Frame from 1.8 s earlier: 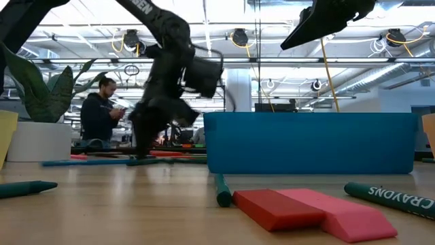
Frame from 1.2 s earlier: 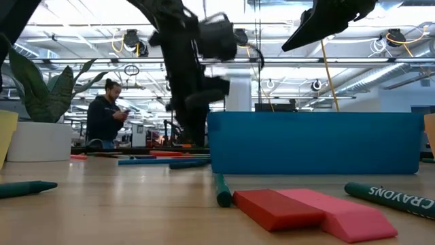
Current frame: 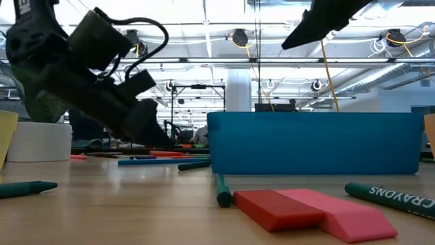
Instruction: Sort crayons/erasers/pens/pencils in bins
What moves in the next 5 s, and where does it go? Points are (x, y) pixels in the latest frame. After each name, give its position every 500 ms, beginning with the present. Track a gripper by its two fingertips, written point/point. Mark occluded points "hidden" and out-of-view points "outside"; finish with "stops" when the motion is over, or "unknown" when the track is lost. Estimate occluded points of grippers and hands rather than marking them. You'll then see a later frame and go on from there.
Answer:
blue pencil: (168, 161) (168, 161) (171, 161) (174, 161) (172, 161) (172, 161) (170, 161) (168, 161) (166, 154) (178, 112) (198, 80)
dark green crayon: (195, 165) (195, 165) (195, 165) (195, 165) (185, 165) stops
robot's left gripper: (167, 146)/(175, 147) (173, 161)/(182, 164) (174, 173)/(176, 173) (176, 174)/(178, 175) (170, 179)/(170, 182) (172, 180)/(172, 181) (171, 181)/(171, 182) (172, 180)/(172, 180) (170, 162)/(170, 162) (181, 115)/(182, 115) (218, 57)/(218, 57)
robot's right gripper: (288, 43)/(285, 47) (287, 42)/(285, 47) (283, 37)/(281, 41) (280, 32)/(278, 38) (281, 32)/(278, 38) (281, 32)/(279, 38) (281, 32)/(279, 37) (281, 32)/(279, 37) (283, 29)/(280, 34) (279, 32)/(276, 32) (246, 57)/(240, 41)

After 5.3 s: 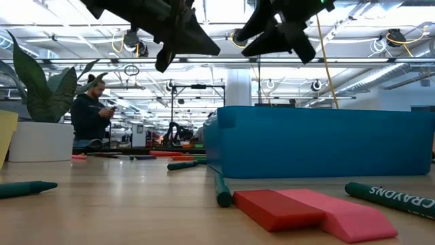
blue plastic bin: (318, 142) (318, 142) (318, 142) (318, 142) (312, 142) (306, 142) (302, 142) (304, 142) (304, 142) (303, 142) (300, 143)
robot's left gripper: (218, 52)/(218, 52) (221, 43)/(221, 43) outside (191, 21)/(191, 20) (188, 19)/(188, 17) (188, 19)/(188, 18) (189, 21)/(189, 19) (191, 38)/(191, 36) (197, 48)/(197, 45) (195, 53)/(195, 49) (191, 44)/(191, 40)
robot's right gripper: (245, 54)/(241, 41) (267, 60)/(260, 60) (288, 108)/(282, 111) (270, 164)/(271, 161) (259, 154)/(260, 153) (285, 182)/(277, 178) (281, 177)/(280, 177) (266, 116)/(266, 115) (293, 129)/(296, 129) (288, 152)/(299, 153) (291, 168)/(300, 167)

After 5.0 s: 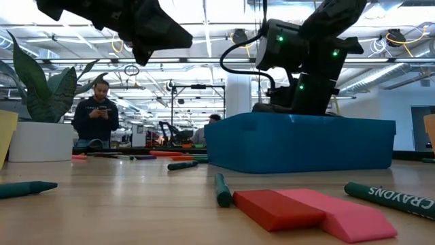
blue pencil: hidden hidden hidden (313, 98) (331, 107) hidden hidden hidden hidden hidden hidden
robot's left gripper: (191, 44)/(191, 40) (192, 39)/(192, 34) (192, 39)/(192, 34) (192, 39)/(192, 35) (194, 28)/(194, 22) (188, 75)/(190, 72) (162, 129)/(172, 128) (133, 133)/(143, 134) (99, 132)/(108, 134) (84, 146)/(94, 148) (70, 155)/(82, 156)
robot's right gripper: (291, 168)/(300, 167) (296, 165)/(297, 165) (287, 138)/(289, 138) (282, 87)/(283, 87) (310, 118)/(310, 118) (316, 140)/(316, 140) (307, 128)/(307, 124) (289, 95)/(289, 91) (288, 88)/(285, 86) (293, 88)/(288, 86) (294, 88)/(289, 86)

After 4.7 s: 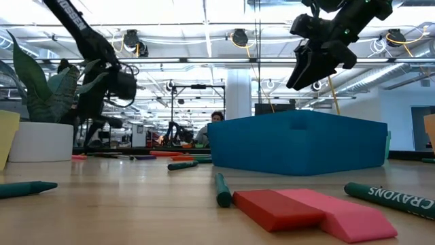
robot's left gripper: (75, 144)/(85, 146) (75, 154)/(86, 155) (95, 145)/(105, 145) (92, 153)/(103, 152) (89, 158)/(100, 158) (90, 156)/(101, 156) (87, 158)/(97, 159) (82, 154)/(93, 154) (84, 154)/(94, 155) (88, 154)/(98, 156) (90, 159)/(100, 159)

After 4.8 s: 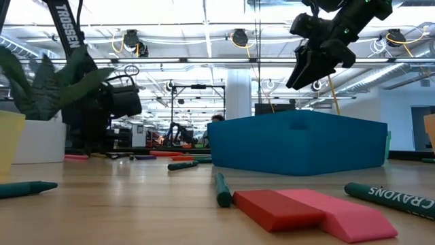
yellow pen: (97, 155) (100, 153) (102, 151) (105, 149) (129, 132) (172, 97) (199, 51) (206, 30) (204, 32) (226, 30) (256, 52)
robot's left gripper: (90, 159)/(100, 160) (87, 160)/(94, 160) (90, 159)/(91, 159) (110, 149)/(111, 149) (138, 137)/(140, 137) (185, 95)/(186, 94) (209, 43)/(210, 41) (215, 23)/(216, 21) (216, 20)/(216, 18) (216, 21)/(217, 13) (184, 43)/(188, 30)
robot's right gripper: (294, 88)/(289, 86) (293, 87)/(288, 85) (295, 89)/(290, 87) (297, 85)/(292, 84) (296, 85)/(292, 84) (261, 51)/(264, 58) (241, 32)/(242, 50) (219, 6)/(219, 24) (217, 11)/(217, 20) (218, 24)/(218, 26) (274, 56)/(274, 56)

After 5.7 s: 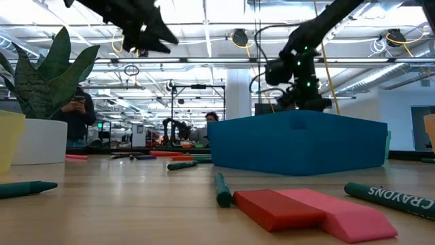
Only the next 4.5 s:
pink pen: (73, 157) (73, 157) (73, 157) (73, 157) (73, 157) (73, 157) (74, 157) (84, 157) (101, 157) (106, 157)
plant in white pot: (37, 106) (37, 106) (37, 106) (37, 106) (37, 106) (29, 107) (25, 108) stops
robot's left gripper: (171, 52)/(178, 43) (165, 80)/(174, 76) (135, 97)/(147, 96) (96, 105)/(116, 109) (102, 122)/(121, 127) (85, 143)/(105, 146) (65, 153)/(87, 154) (85, 159)/(88, 159) (111, 156)/(114, 156) (105, 153)/(116, 153)
robot's right gripper: (314, 131)/(314, 131) (315, 147)/(313, 145) (282, 95)/(282, 95) (253, 35)/(257, 40) (257, 42)/(260, 45) (264, 41)/(266, 44) (266, 51)/(269, 53) (263, 47)/(265, 49) (269, 54)/(271, 56) (275, 58)/(278, 63)

